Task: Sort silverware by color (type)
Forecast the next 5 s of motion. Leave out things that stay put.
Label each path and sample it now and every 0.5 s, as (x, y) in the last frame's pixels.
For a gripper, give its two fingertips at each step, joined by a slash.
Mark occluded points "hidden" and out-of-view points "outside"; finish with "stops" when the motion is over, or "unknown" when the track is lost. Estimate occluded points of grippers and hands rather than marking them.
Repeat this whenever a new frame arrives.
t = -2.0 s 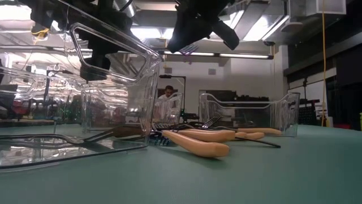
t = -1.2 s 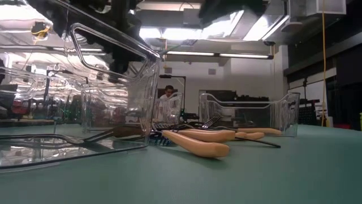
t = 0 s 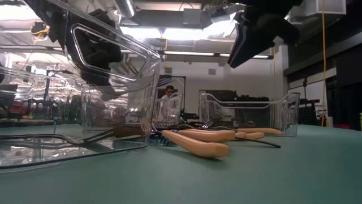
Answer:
iridescent purple fork: (126, 93) (122, 104) (119, 113) (118, 118) (118, 121) (118, 122) (118, 126) stops
robot's left gripper: (116, 99)/(116, 99) (109, 104)/(109, 104) (110, 109)/(110, 109) (107, 119)/(107, 119) (100, 123)/(100, 123) (100, 123)/(100, 123) (100, 123)/(100, 123) (112, 105)/(113, 106) (137, 84)/(138, 84) (143, 74)/(143, 73) (147, 69)/(147, 67)
robot's right gripper: (231, 67)/(229, 64) (224, 62)/(222, 60) (223, 62)/(222, 60) (223, 62)/(222, 60) (223, 62)/(222, 60) (223, 62)/(222, 60) (223, 62)/(222, 60) (224, 63)/(223, 61) (231, 68)/(229, 69) (234, 102)/(233, 103) (235, 115)/(234, 116)

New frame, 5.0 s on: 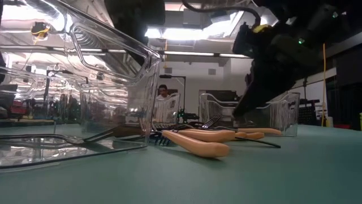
black metal fork: (227, 137) (225, 138) (222, 138) (219, 137) (219, 138) (219, 138) (218, 138) hidden hidden hidden hidden
peach-handled fork: (189, 142) (186, 142) (183, 141) (183, 141) (182, 141) (182, 142) stops
peach-handled fork: (197, 134) (191, 133) (186, 133) (186, 133) (186, 134) (186, 134) (185, 134) (189, 134) (192, 134) stops
robot's left gripper: (147, 69)/(147, 67) (150, 67)/(150, 66) (152, 67)/(152, 65) (152, 67)/(152, 65) (152, 67)/(152, 65) (152, 67)/(152, 65) (152, 67)/(152, 65) (149, 42)/(149, 40) (140, 1)/outside outside outside
robot's right gripper: (235, 115)/(234, 116) (232, 143)/(232, 141) (228, 140)/(228, 139) (222, 135)/(223, 136) (221, 133)/(222, 134) (222, 149)/(223, 149) (222, 148)/(222, 148) (217, 103)/(217, 103) (193, 37)/(193, 37) outside outside

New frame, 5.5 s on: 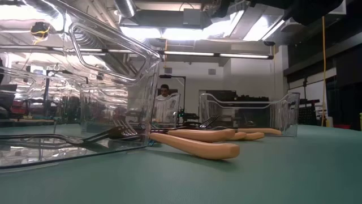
black metal fork: hidden hidden hidden hidden (102, 25) (65, 36) (41, 63) (38, 89) (41, 95) (40, 112) (40, 136)
robot's left gripper: outside outside outside outside (130, 15)/(130, 15) (74, 32)/(74, 32) (36, 81)/(35, 80) (34, 105)/(33, 105) (42, 108)/(41, 108) (45, 108)/(44, 108) (51, 108)/(38, 108)
robot's right gripper: outside outside outside (181, 1)/(182, 12) (198, 65)/(199, 71) (203, 73)/(203, 78) stops

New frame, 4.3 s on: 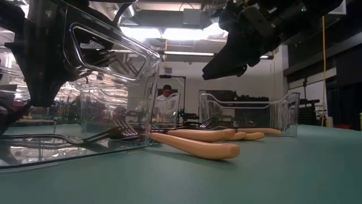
black metal fork: (41, 95) (40, 136) (42, 135) (44, 134) stops
robot's left gripper: (43, 108)/(41, 108) (48, 108)/(41, 108) (51, 108)/(37, 108) (51, 108)/(37, 108) (51, 108)/(37, 108) (55, 108)/(41, 108) (55, 108)/(41, 108) (56, 108)/(42, 108) (59, 109)/(46, 108) (61, 109)/(48, 108) (63, 109)/(49, 108)
robot's right gripper: (203, 73)/(203, 78) (203, 73)/(203, 78) (203, 73)/(203, 78) (203, 71)/(204, 79) (200, 75)/(203, 82) (209, 80)/(206, 85) (225, 84)/(215, 87) (209, 62)/(203, 72) (191, 98)/(194, 104) (183, 122)/(188, 126) (184, 132)/(189, 133)

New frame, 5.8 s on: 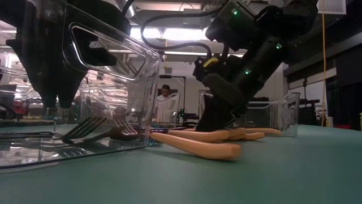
peach-handled fork: (211, 133) (210, 133) (219, 120) (231, 85) (242, 83) (246, 83) (252, 68) (248, 56) (248, 94) (251, 113) (253, 121)
peach-handled fork: (183, 144) (183, 144) (203, 148) (204, 149) stops
peach-handled fork: (191, 135) (198, 135) (214, 135) (222, 130) (217, 137) (206, 135) stops
brown-handled fork: (157, 130) (157, 130) (158, 129) (164, 114) (162, 125) (161, 131) stops
robot's left gripper: (63, 109)/(50, 108) (63, 109)/(49, 108) (51, 108)/(35, 107) (45, 99)/(29, 96) (44, 97)/(28, 94) (46, 97)/(30, 95) (62, 97)/(48, 95) (60, 97)/(46, 94) (44, 95)/(27, 92) stops
robot's right gripper: (195, 141)/(198, 141) (196, 141)/(197, 142) (215, 129)/(214, 129) (231, 93)/(230, 93) (247, 88)/(246, 88) (254, 88)/(253, 88) (258, 68)/(256, 68) (251, 60)/(251, 60) (249, 96)/(249, 96) (251, 117)/(251, 117) (253, 128)/(254, 127)

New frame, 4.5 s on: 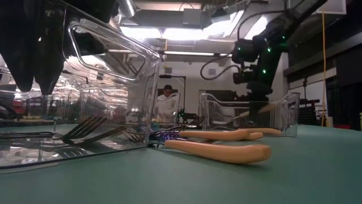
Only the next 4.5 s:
peach-handled fork: (251, 113) (253, 121) (253, 125) (253, 129) stops
robot's left gripper: (44, 95)/(27, 92) (44, 95)/(27, 92) (40, 95)/(23, 92) (14, 88)/outside (74, 7)/outside (185, 1)/outside (192, 64)/(196, 61) (186, 101)/(190, 99) (174, 121)/(177, 121) (173, 133)/(176, 134)
robot's right gripper: (251, 117)/(251, 117) (253, 128)/(254, 127) stops

